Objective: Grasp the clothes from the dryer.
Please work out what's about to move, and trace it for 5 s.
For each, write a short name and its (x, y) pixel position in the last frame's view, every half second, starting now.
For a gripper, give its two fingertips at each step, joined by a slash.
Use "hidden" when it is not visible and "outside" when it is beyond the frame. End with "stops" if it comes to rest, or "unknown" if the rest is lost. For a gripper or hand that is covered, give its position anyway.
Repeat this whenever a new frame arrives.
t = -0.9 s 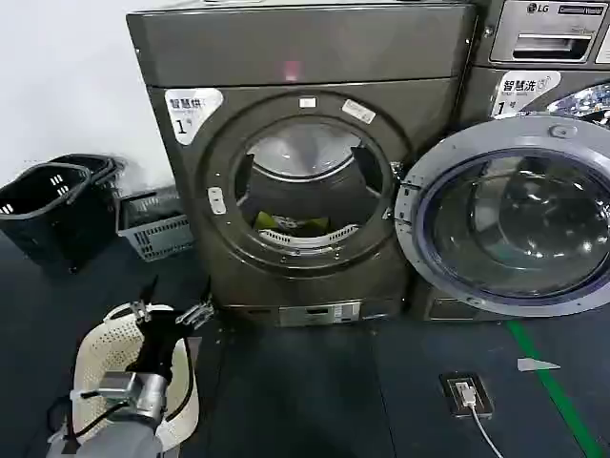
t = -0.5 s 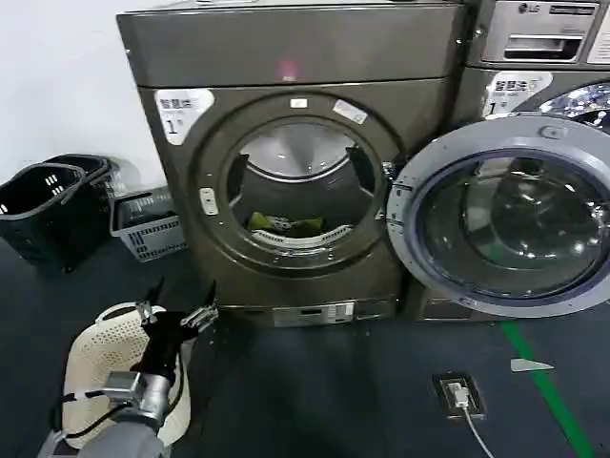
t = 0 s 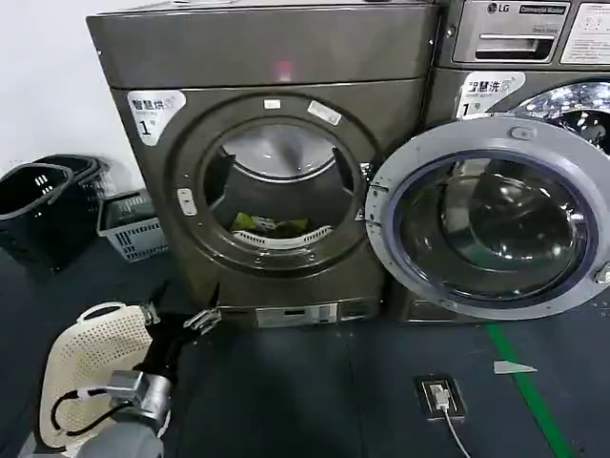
yellow-green garment: (270, 226) (253, 227) (244, 228) (233, 238) (230, 249) (231, 260) (229, 269) stops
robot's left gripper: (183, 275)/(223, 279) (184, 276)/(224, 281) (188, 272)/(228, 278) (193, 267)/(232, 273) (194, 266)/(233, 272) (194, 267)/(233, 273) (195, 265)/(234, 271) (209, 252)/(245, 258) (224, 217)/(254, 223) (242, 210)/(265, 223) (268, 239)/(275, 263)

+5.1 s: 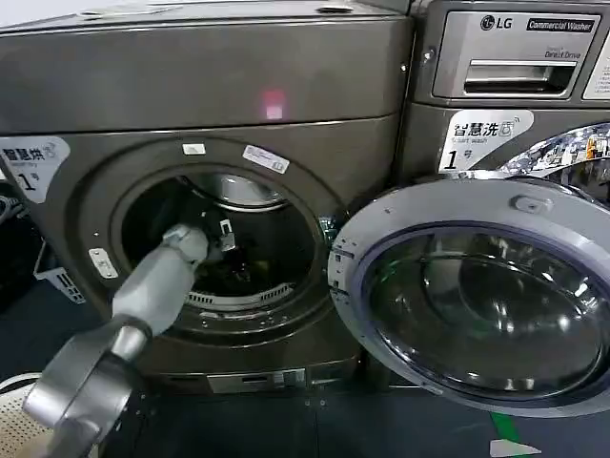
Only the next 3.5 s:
yellow-green garment: (229, 273) (229, 273) (229, 273) (232, 273) (240, 268) (248, 263) (255, 259) (255, 244)
robot's left gripper: (268, 245)/(271, 270) (245, 261)/(242, 286) (244, 267)/(242, 291) (243, 286)/(243, 286) (244, 286)/(244, 286) (249, 279)/(249, 279) (263, 234)/(263, 234) (252, 195)/(252, 195)

